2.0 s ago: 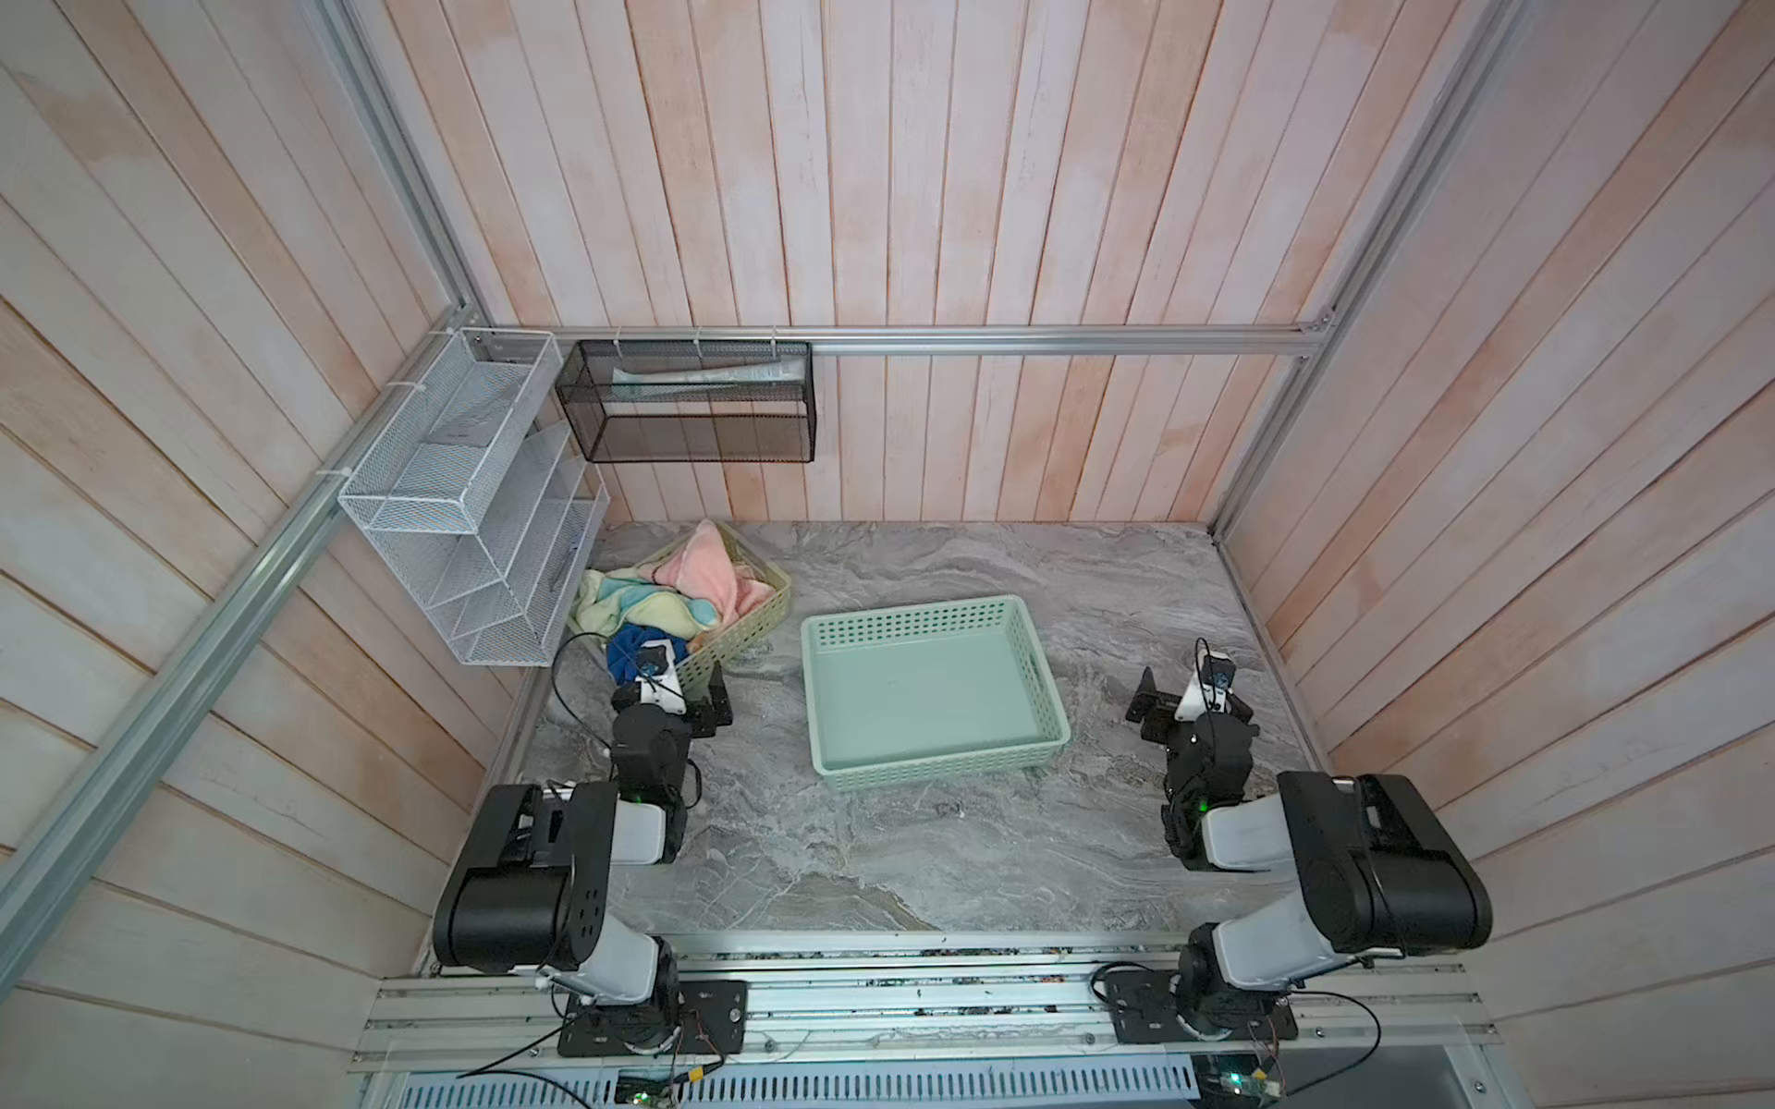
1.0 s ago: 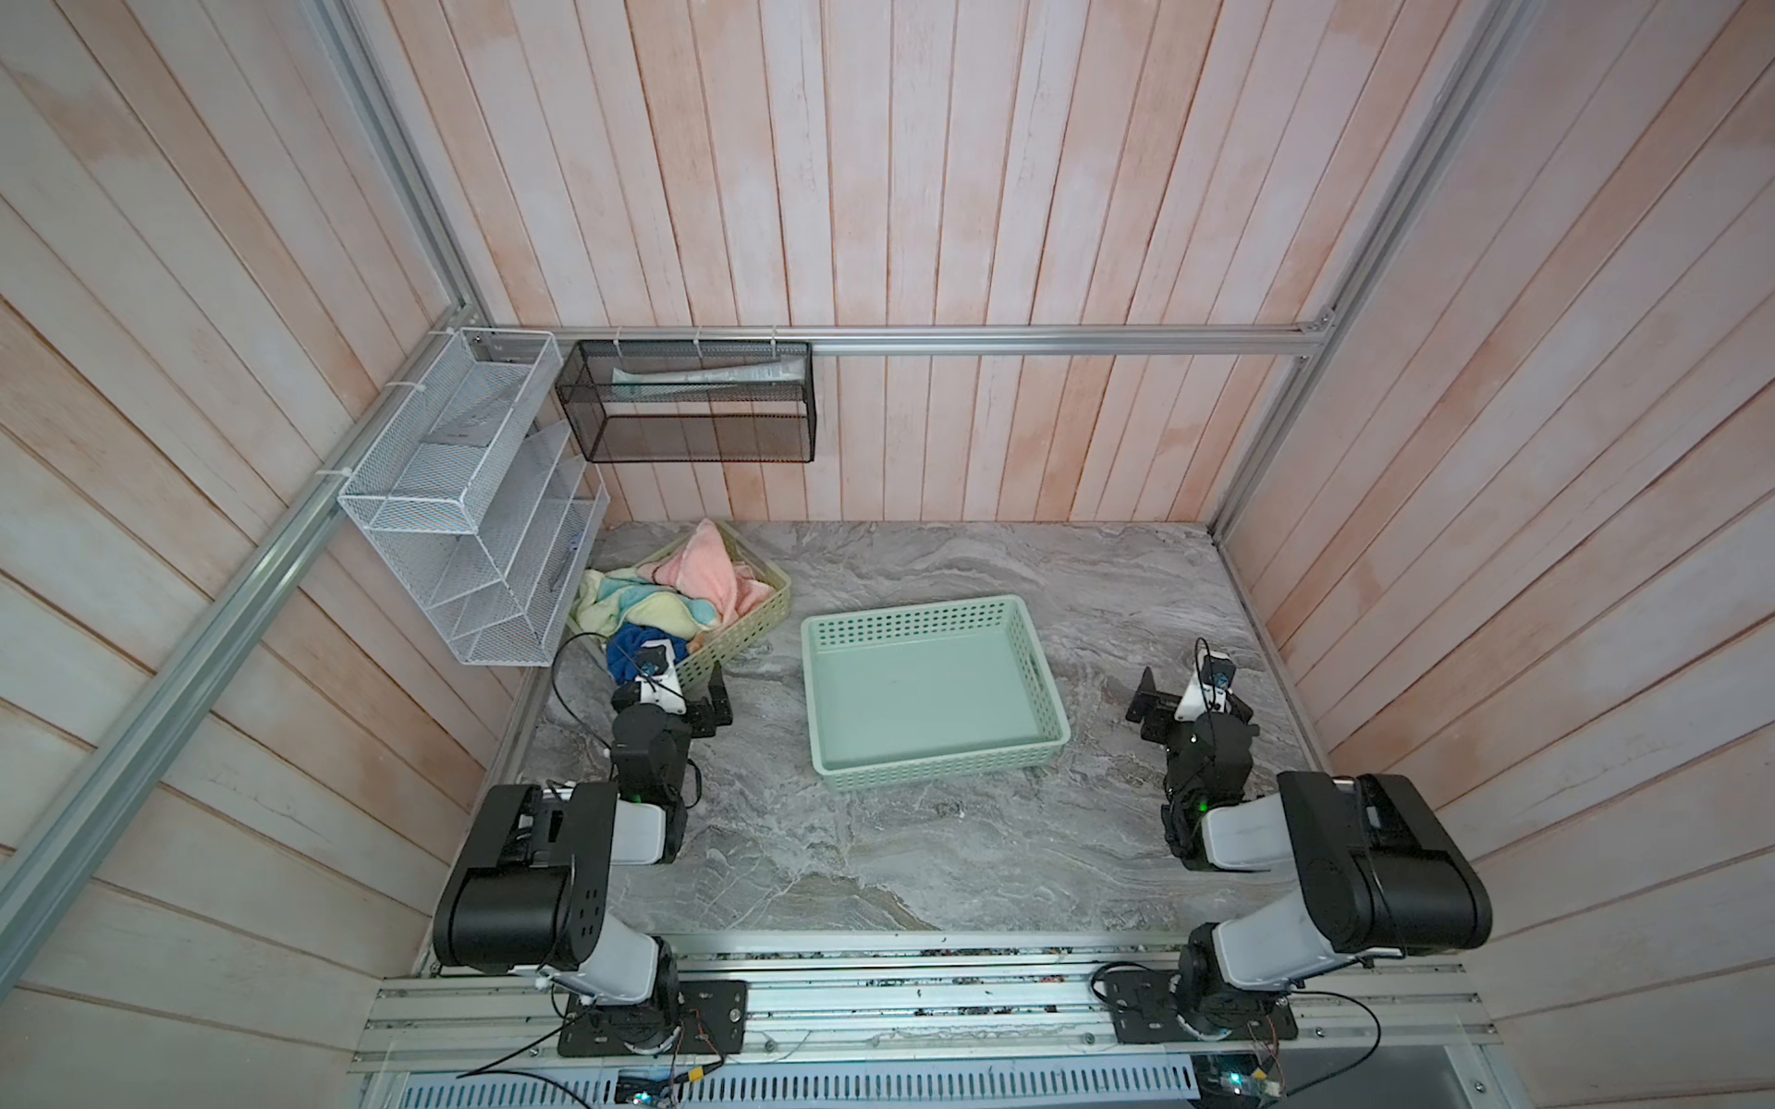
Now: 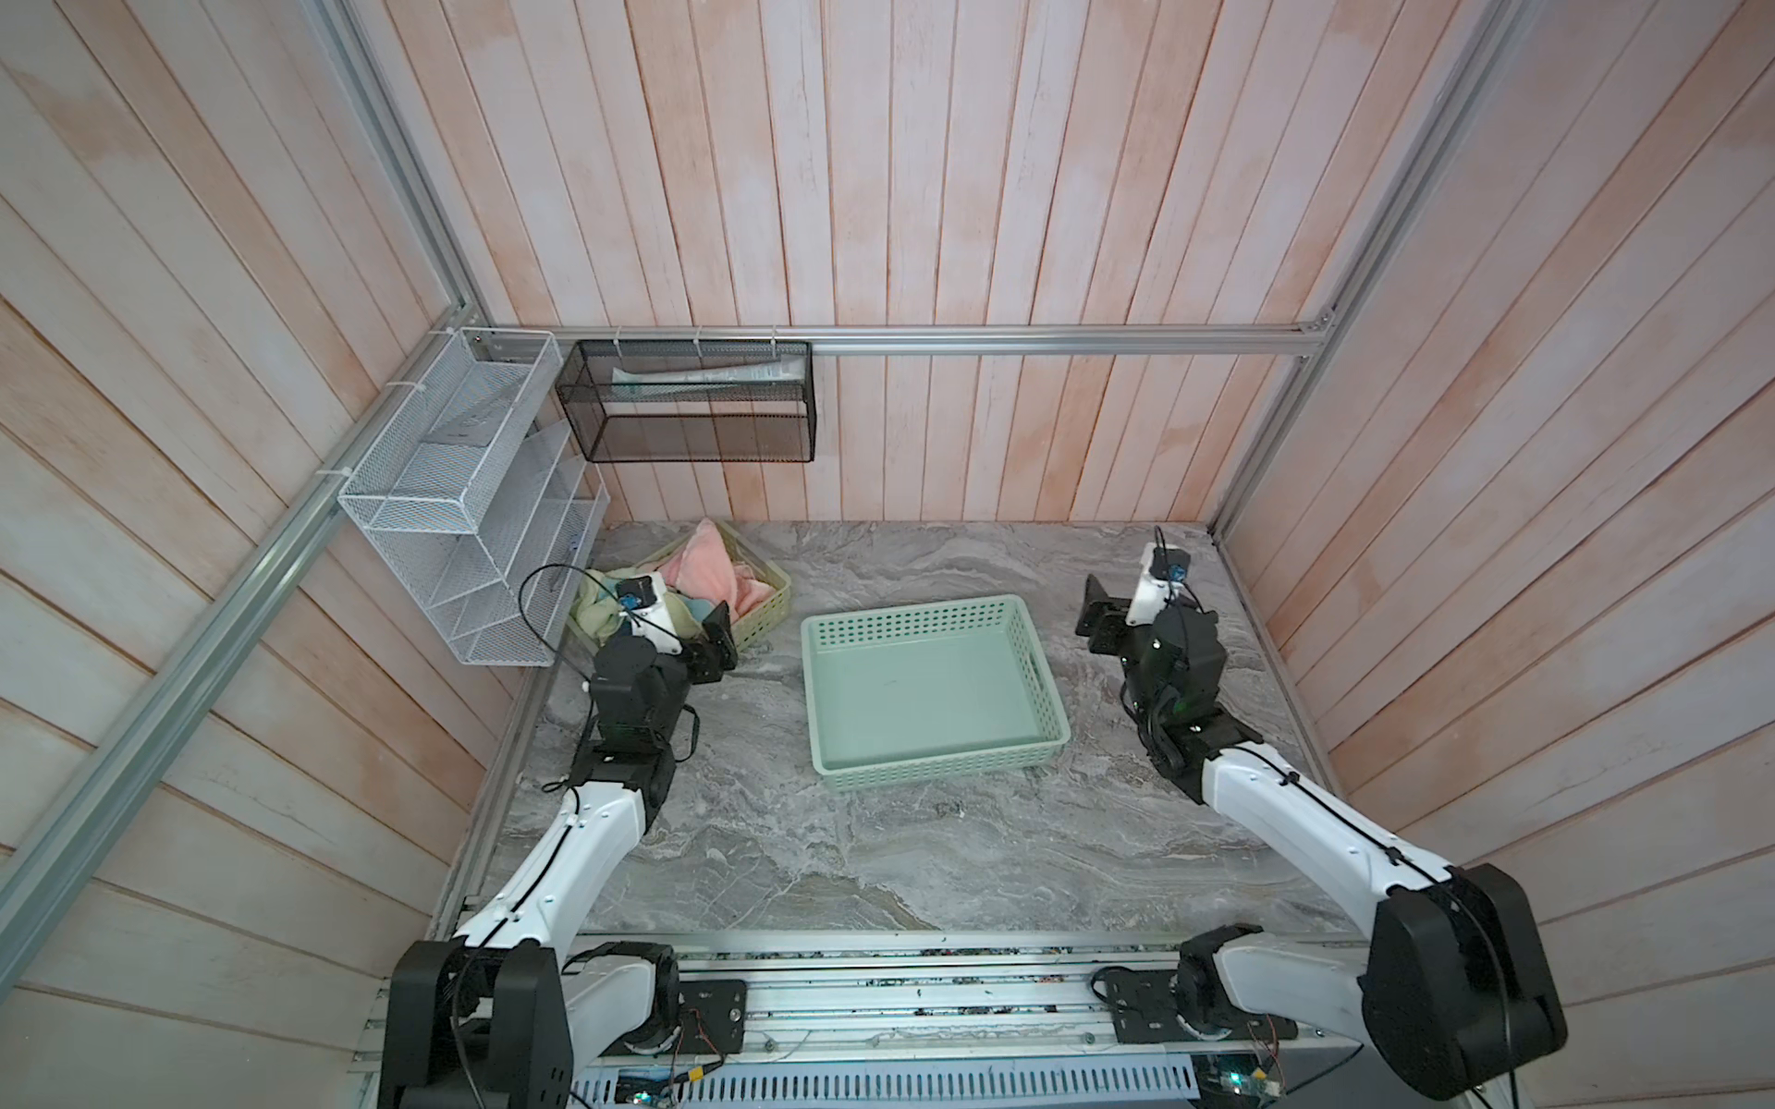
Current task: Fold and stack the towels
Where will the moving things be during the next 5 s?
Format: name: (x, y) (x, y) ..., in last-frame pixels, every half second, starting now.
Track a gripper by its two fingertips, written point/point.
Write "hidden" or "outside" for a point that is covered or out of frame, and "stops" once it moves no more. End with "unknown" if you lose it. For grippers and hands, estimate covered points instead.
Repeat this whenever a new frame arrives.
mint green basket: (932, 690) (935, 689) (1001, 642) (1069, 577) (1074, 571) (1076, 568) (1077, 564) stops
pink towel: (710, 577) (710, 577) (710, 577) (710, 577) (710, 577) (723, 592) (736, 601) (742, 600) (746, 589) (746, 564) (786, 496)
yellow and teal towel: (643, 604) (643, 604) (643, 604) (643, 604) (643, 604) (655, 609) (665, 613) (669, 615) (672, 615) stops
left gripper: (632, 607)/(724, 602) (844, 646)/(858, 663) (838, 606)/(853, 626) (810, 578)/(822, 598) (794, 583)/(802, 605) (783, 592)/(788, 615) (770, 577)/(775, 598) (759, 551)/(762, 566) (752, 520)/(754, 531) (752, 481)/(754, 492) (806, 368)/(811, 379)
right gripper: (1090, 574)/(1181, 582) (937, 647)/(940, 680) (1029, 577)/(1026, 602) (1087, 520)/(1079, 545) (1046, 515)/(1039, 540) (1064, 583)/(1058, 606) (1090, 619)/(1084, 640) (1080, 605)/(1072, 625) (1049, 605)/(1040, 625) (989, 628)/(976, 648) (980, 611)/(968, 626)

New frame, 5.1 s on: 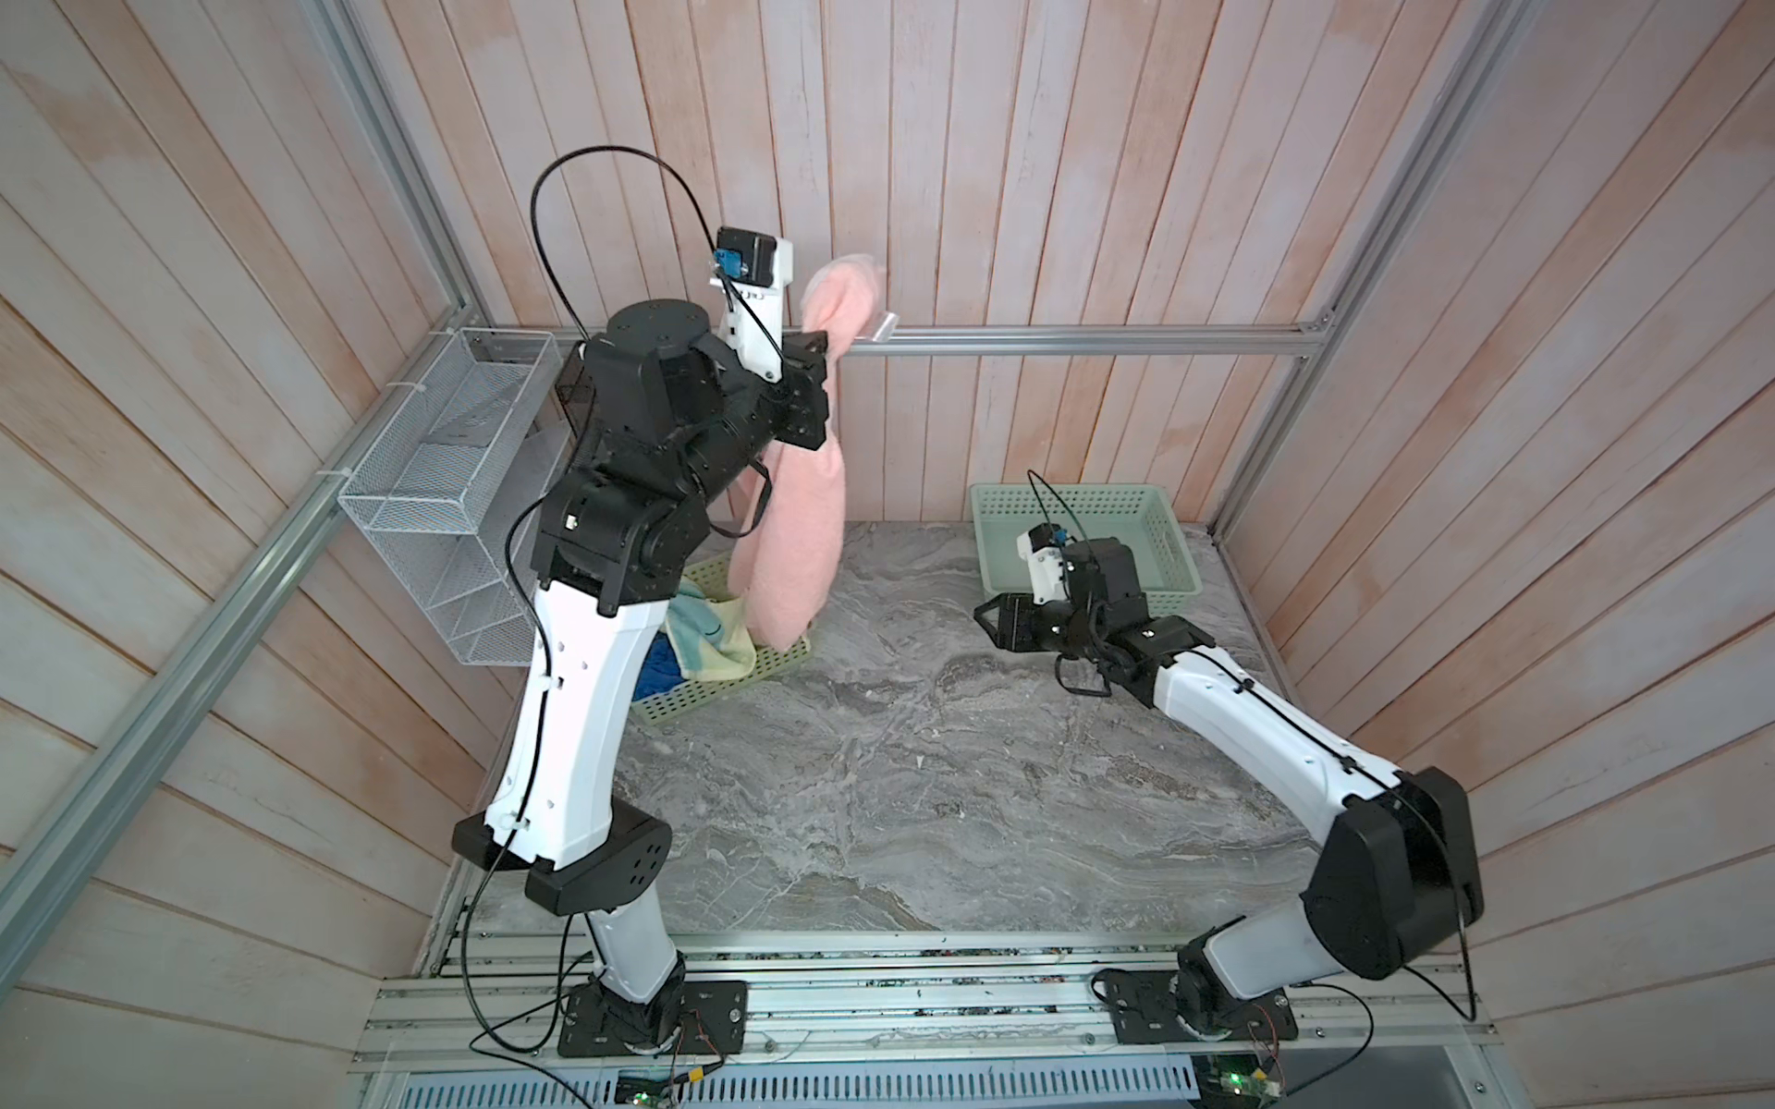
pink towel: (799, 477) (937, 571) (924, 746) (926, 747) (928, 748) (941, 746) (925, 758) (913, 768) (913, 768) (917, 761) (939, 741)
left gripper: (824, 335)/(829, 347) (915, 399)/(924, 408) (851, 566)/(860, 593) (903, 607)/(905, 636) (955, 649)/(950, 679) (971, 655)/(969, 669) (889, 710)/(890, 733) (825, 765)/(827, 792) (832, 818)/(829, 832) (832, 808)/(832, 820) (843, 758)/(843, 776)
right gripper: (985, 602)/(973, 615) (1073, 577)/(1096, 627) (1015, 701)/(1004, 721) (1025, 700)/(1014, 719) (1036, 699)/(1025, 716) (1044, 697)/(1035, 712) (1028, 714)/(1016, 731) (1014, 733)/(1002, 752) (1009, 768)/(1004, 782) (1009, 746)/(1006, 757) (1025, 747)/(1019, 760)

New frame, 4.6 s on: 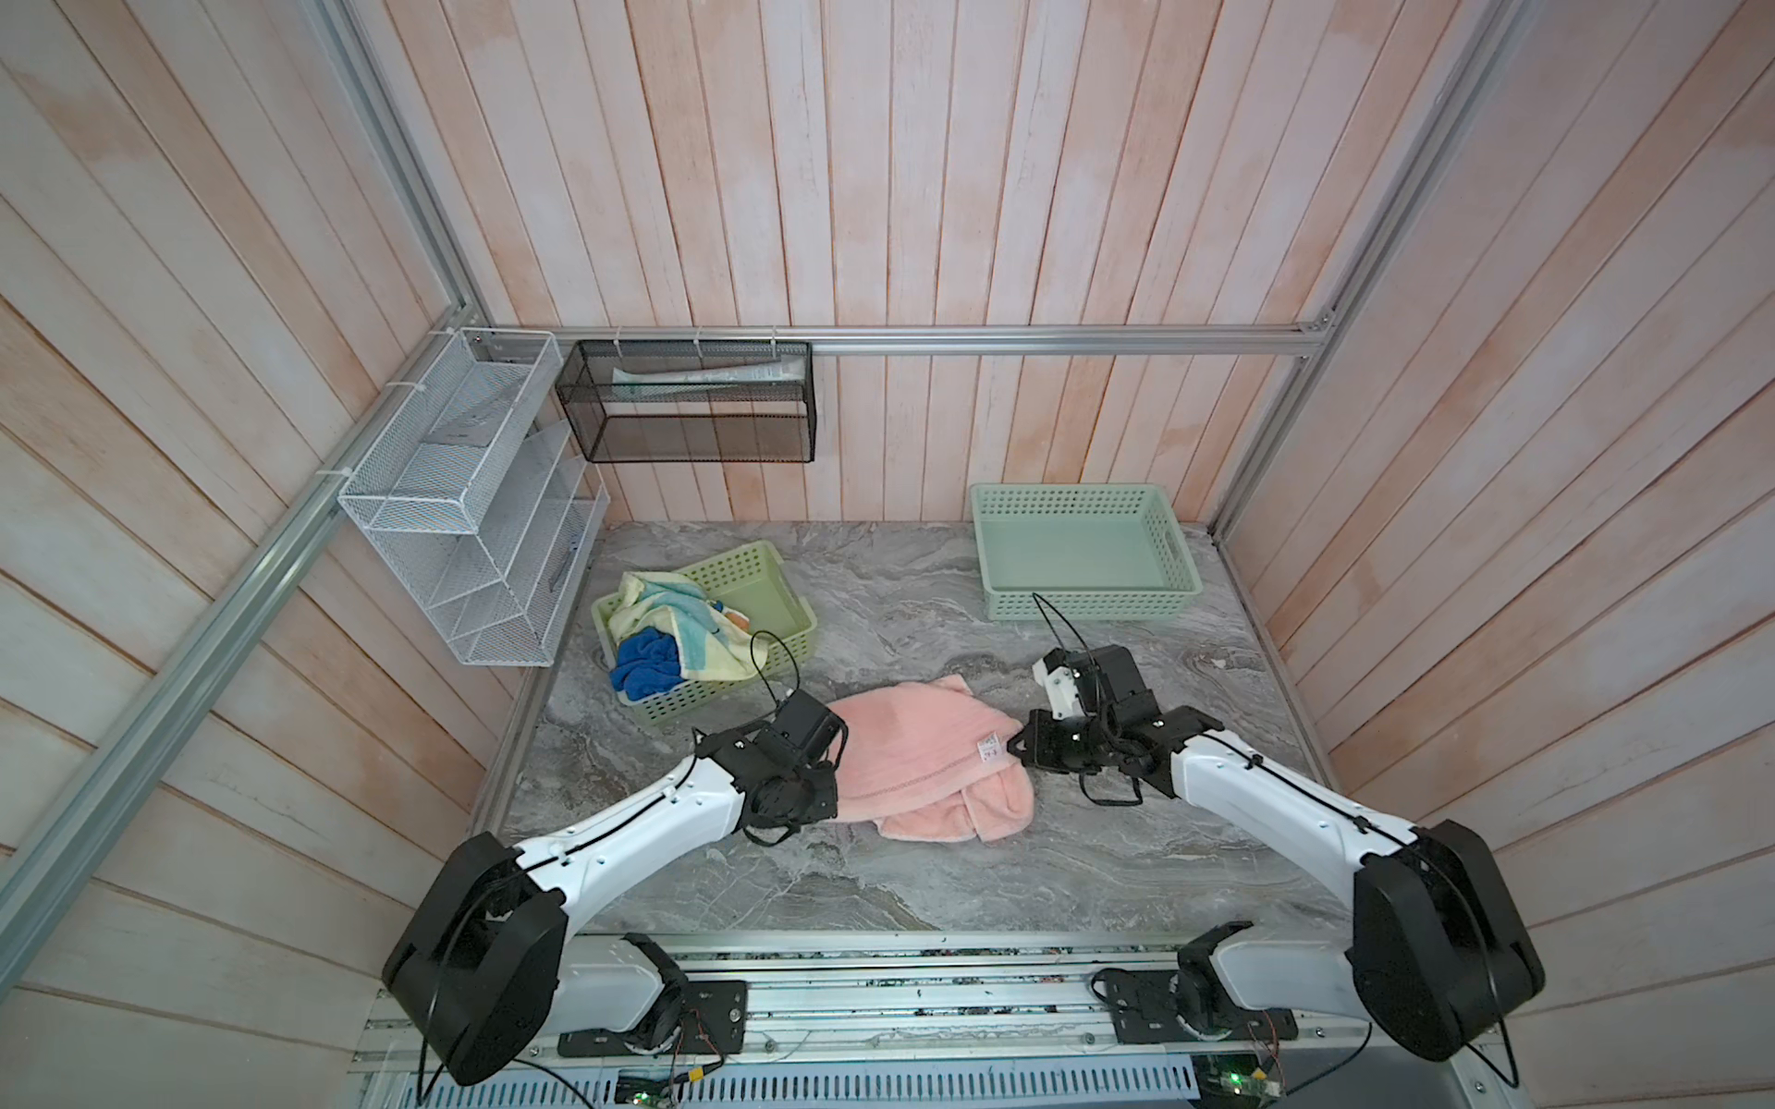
pink towel: (918, 757) (944, 737) (953, 733) (951, 737) (970, 689) (985, 620) (981, 572) (924, 604) (917, 677) (915, 729) (922, 757)
left gripper: (835, 801)/(835, 812) (845, 748)/(845, 767) (851, 734)/(851, 753) (854, 743)/(854, 760) (845, 627)/(849, 638) (800, 488)/(808, 497) (756, 387)/(766, 398) (779, 369)/(785, 380) (812, 545)/(816, 555) (839, 700)/(842, 710) (854, 803)/(857, 815)
right gripper: (1009, 737)/(1007, 749) (1029, 749)/(1023, 762) (1033, 758)/(1025, 770) (1027, 765)/(1023, 775) (1055, 644)/(1056, 653) (1166, 499)/(1164, 510) (1255, 399)/(1248, 413) (1109, 399)/(1107, 410) (1050, 545)/(1048, 554) (1010, 680)/(1008, 689) (1008, 776)/(1008, 786)

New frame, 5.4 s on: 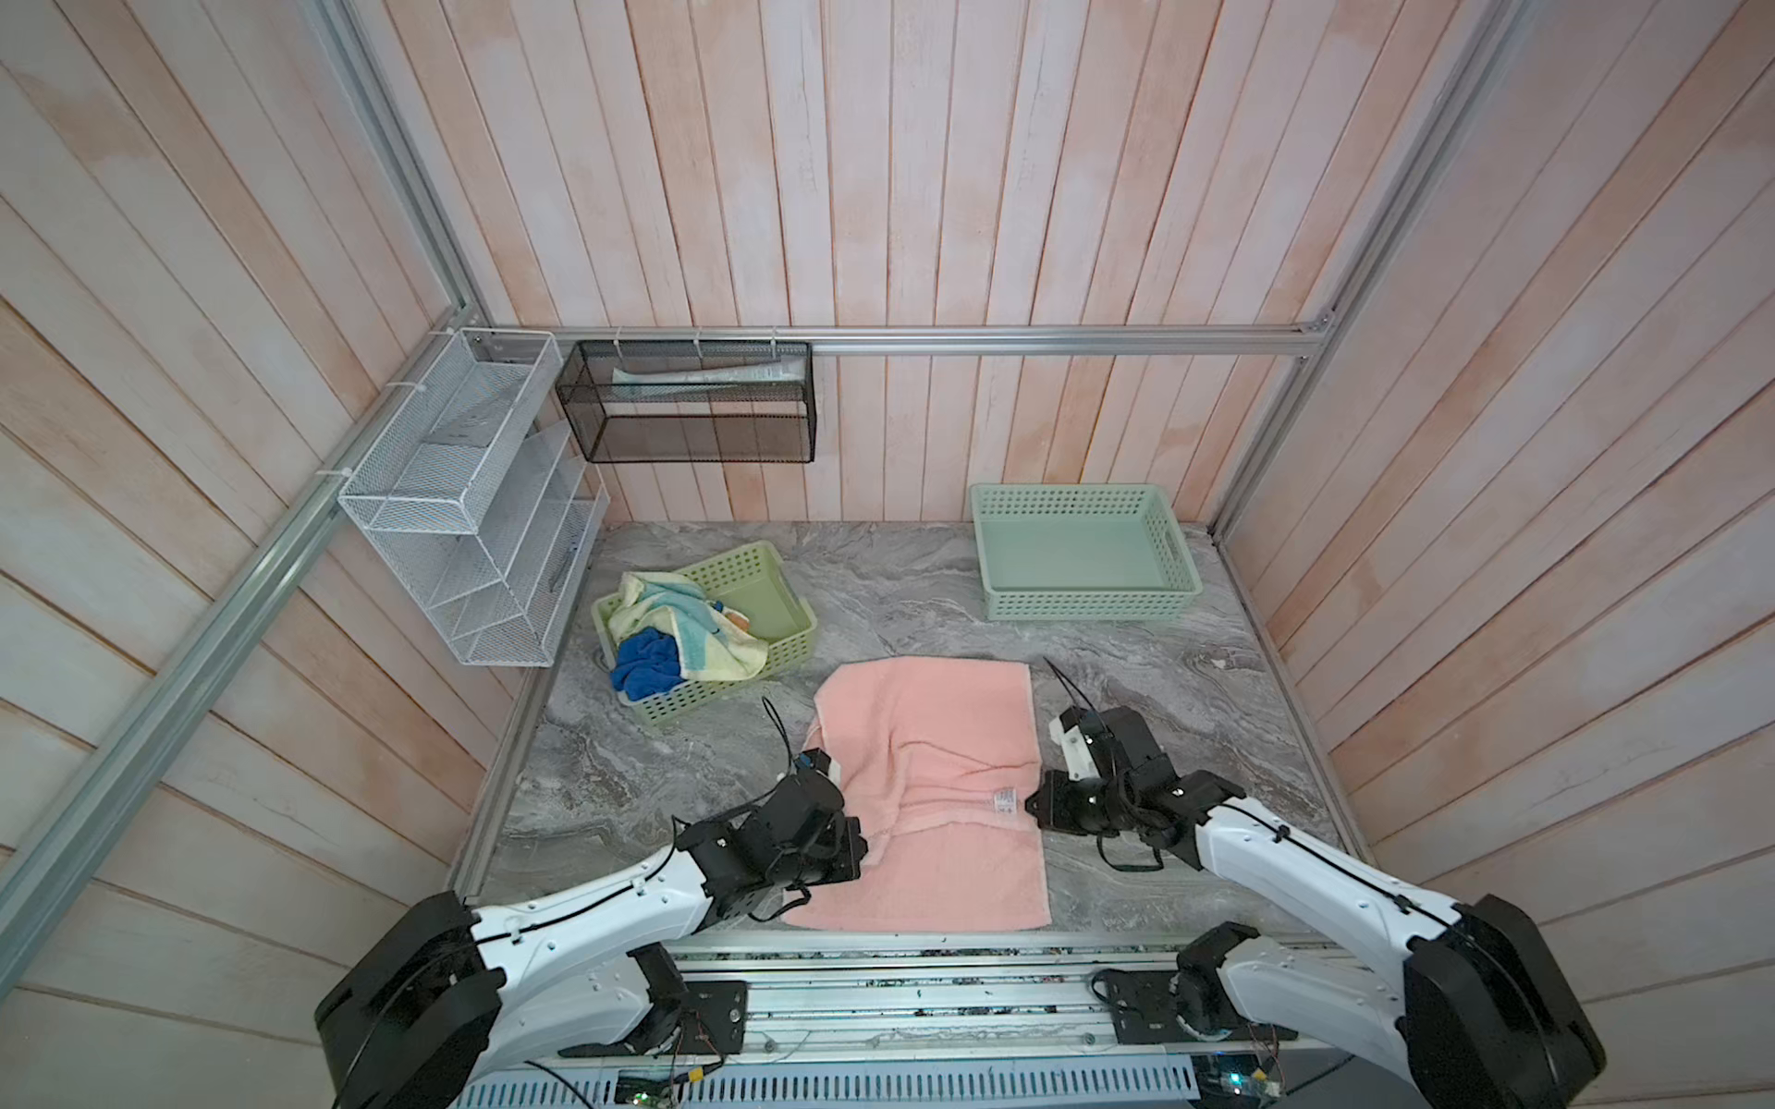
pink towel: (924, 796) (922, 771) (921, 745) (919, 769) (911, 774) (910, 776) (910, 779) (910, 782) (912, 797) (935, 742) (937, 739)
left gripper: (862, 840)/(865, 851) (850, 703)/(853, 713) (837, 568)/(840, 576) (846, 598)/(846, 609) (820, 606)/(820, 617) (809, 625)/(810, 635) (804, 652)/(806, 662) (799, 680)/(802, 689) (812, 786)/(815, 794) (835, 733)/(838, 742) (837, 719)/(839, 727)
right gripper: (1026, 798)/(1026, 807) (1044, 695)/(1043, 703) (1064, 596)/(1061, 605) (1048, 621)/(1047, 629) (1012, 632)/(1010, 640) (1009, 648)/(1007, 657) (1016, 674)/(1015, 682) (1023, 700)/(1023, 708) (1010, 779)/(1008, 787) (1041, 725)/(1038, 733) (1049, 724)/(1046, 732)

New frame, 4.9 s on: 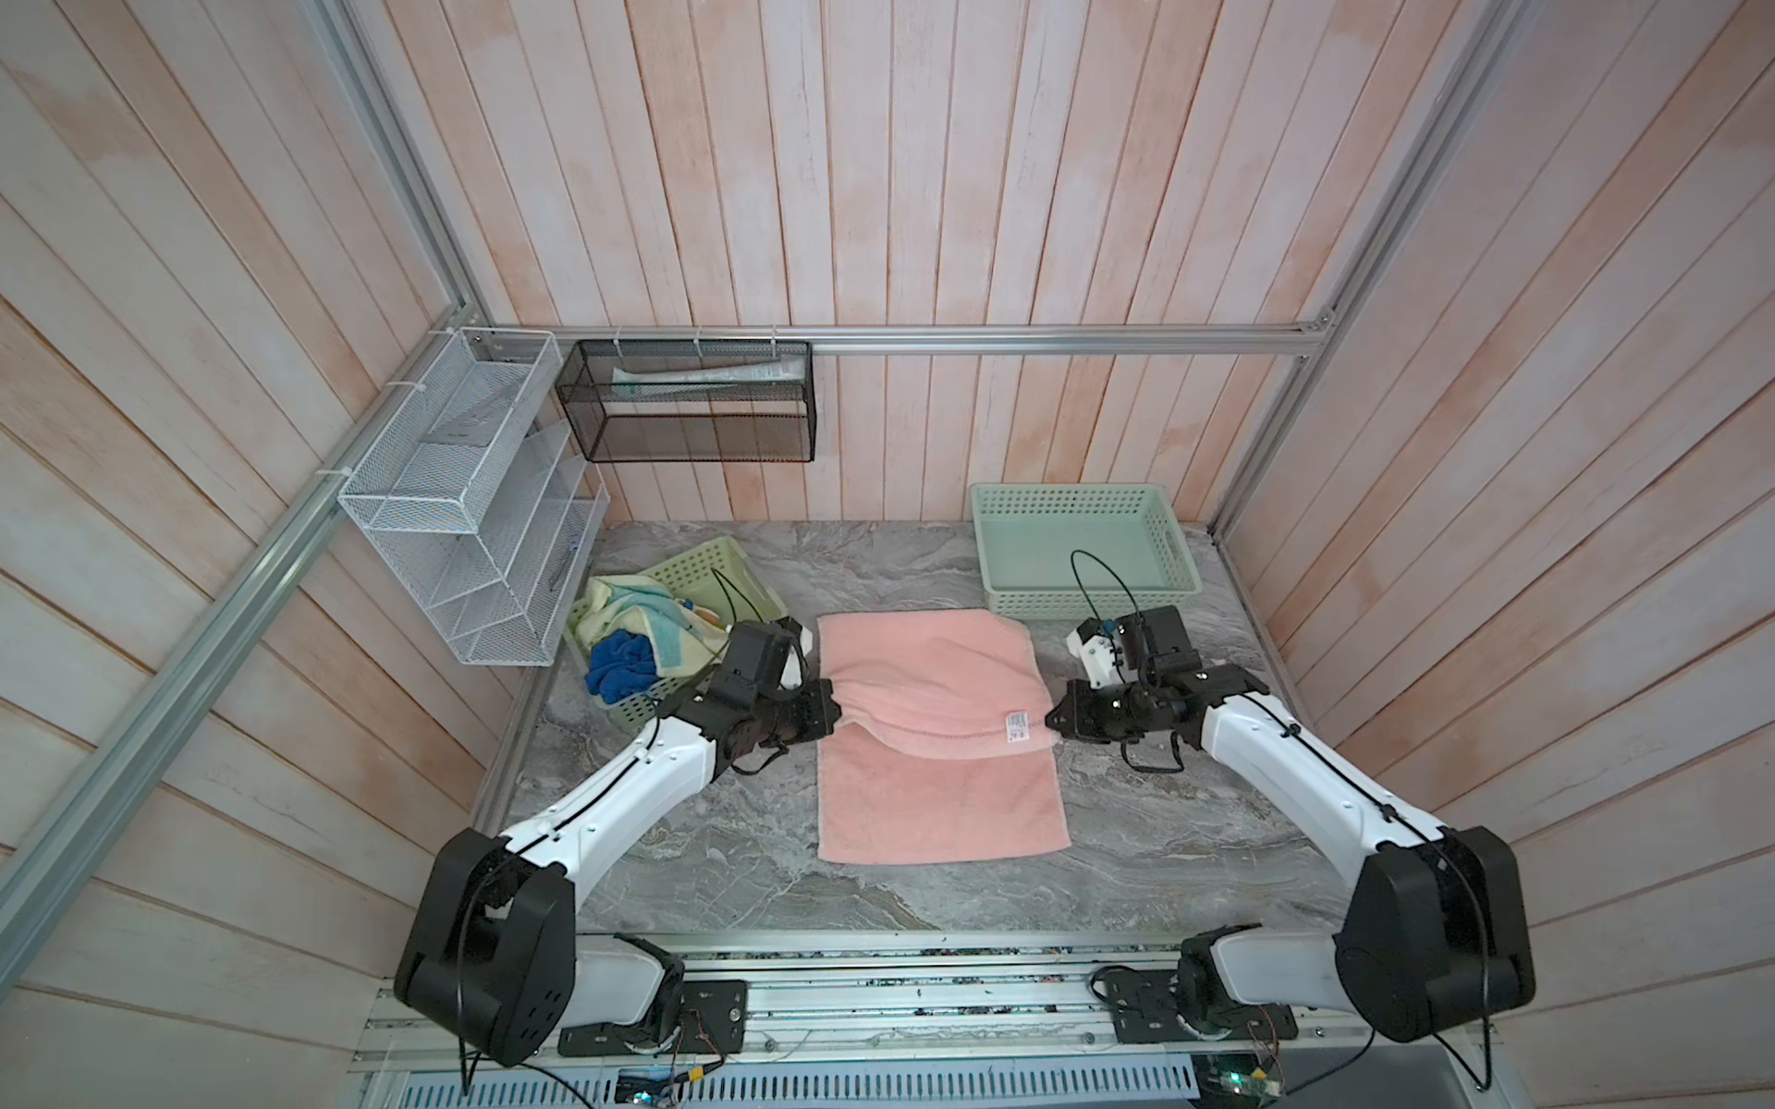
pink towel: (937, 735) (937, 765) (940, 770) (938, 776) (929, 732) (931, 741) (930, 748) (929, 755) (924, 773) stops
left gripper: (838, 707)/(840, 715) (829, 796)/(832, 804) (838, 764)/(838, 773) (836, 823)/(836, 831) (826, 735)/(829, 743) (831, 756)/(833, 767) (840, 779)/(841, 792) (850, 802)/(850, 818) (846, 821)/(846, 837) (897, 797)/(898, 812) (998, 737)/(1001, 749)
right gripper: (1048, 715)/(1046, 724) (1051, 779)/(1048, 787) (1062, 757)/(1059, 765) (1055, 817)/(1053, 825) (1048, 726)/(1046, 735) (1050, 742)/(1048, 752) (1036, 759)/(1033, 769) (1021, 776)/(1018, 787) (1016, 783)/(1013, 794) (1023, 757)/(1019, 767) (1037, 704)/(1032, 713)

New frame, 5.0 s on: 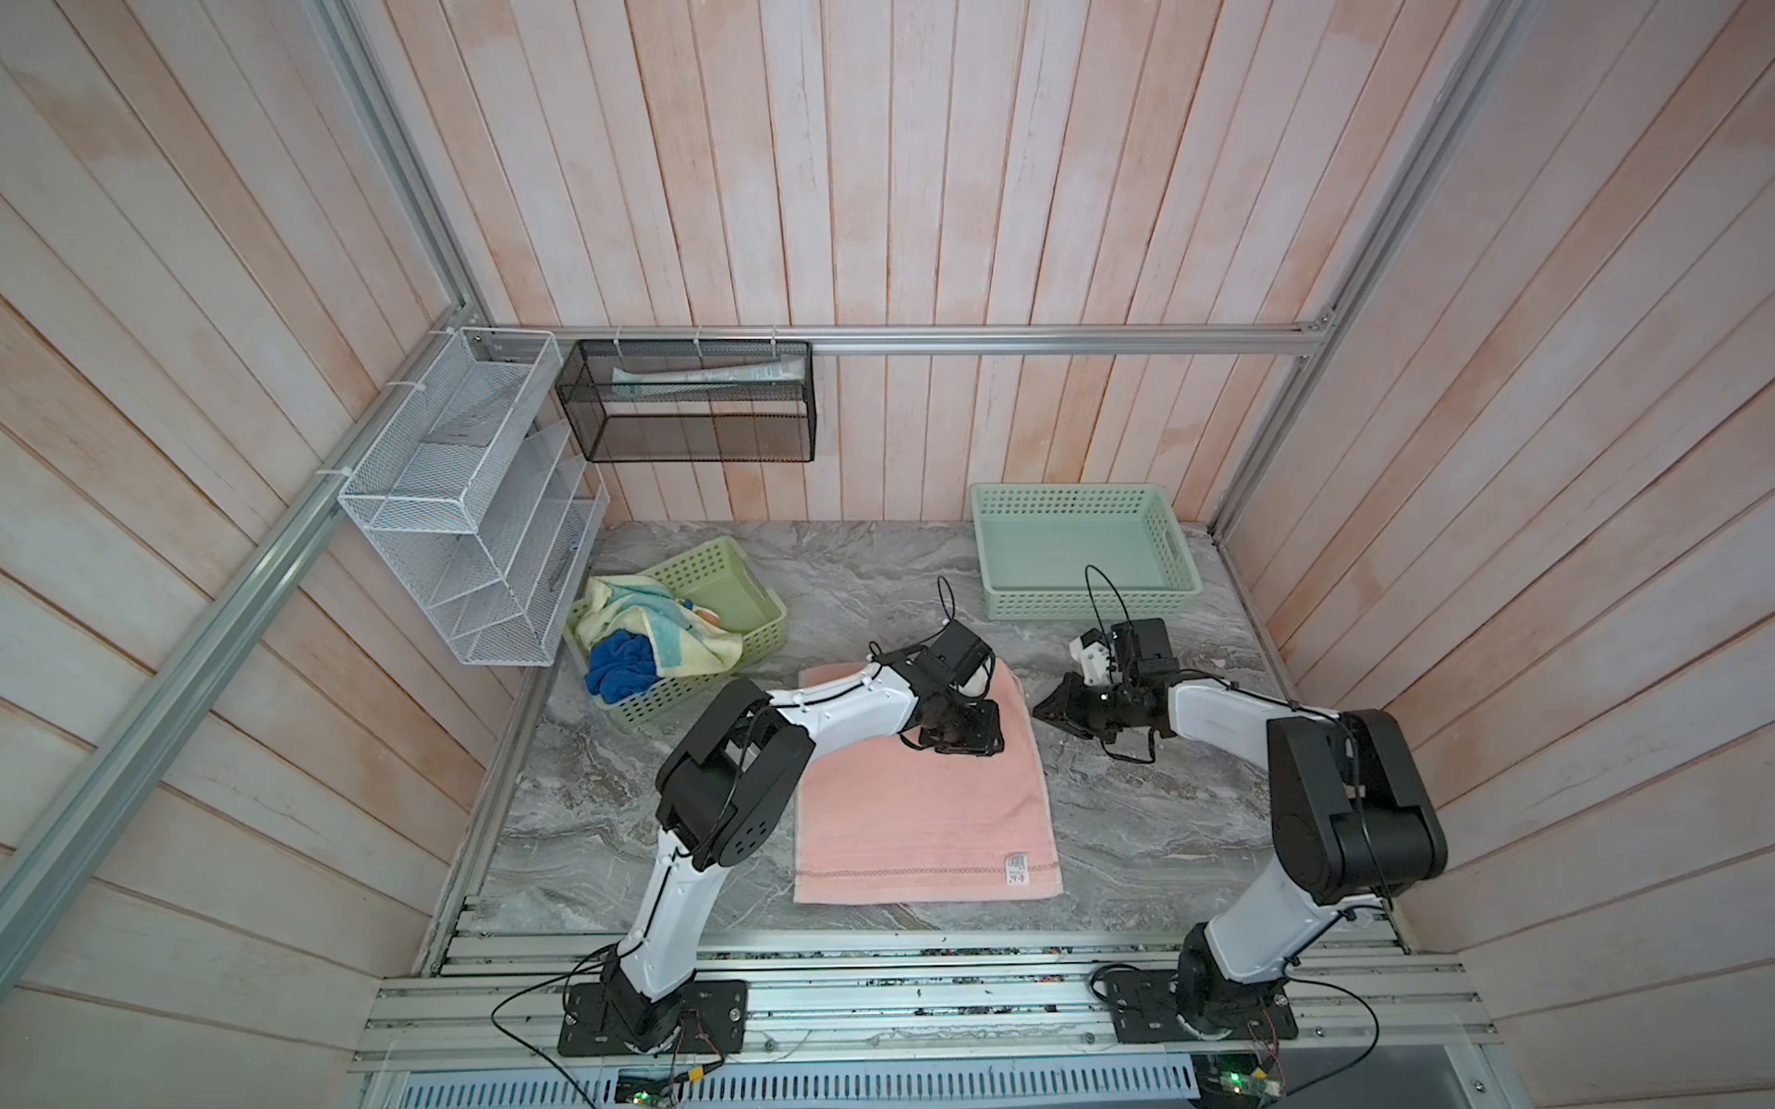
left gripper: (998, 737)/(1001, 749) (998, 749)/(999, 760) (998, 754)/(998, 765) (998, 756)/(998, 767) (998, 760)/(998, 771) (989, 764)/(989, 775) (883, 690)/(879, 712) (839, 680)/(836, 696) (833, 667)/(830, 681) (835, 637)/(836, 647) (838, 654)/(840, 663)
right gripper: (1037, 704)/(1032, 713) (1006, 682)/(1008, 699) (991, 671)/(998, 693) (992, 658)/(1005, 681) (998, 627)/(1021, 652) (1012, 638)/(1030, 656) (997, 663)/(1003, 677) (995, 666)/(1000, 680) (1005, 662)/(1009, 676) (1016, 639)/(1021, 655) (1021, 654)/(1023, 668)

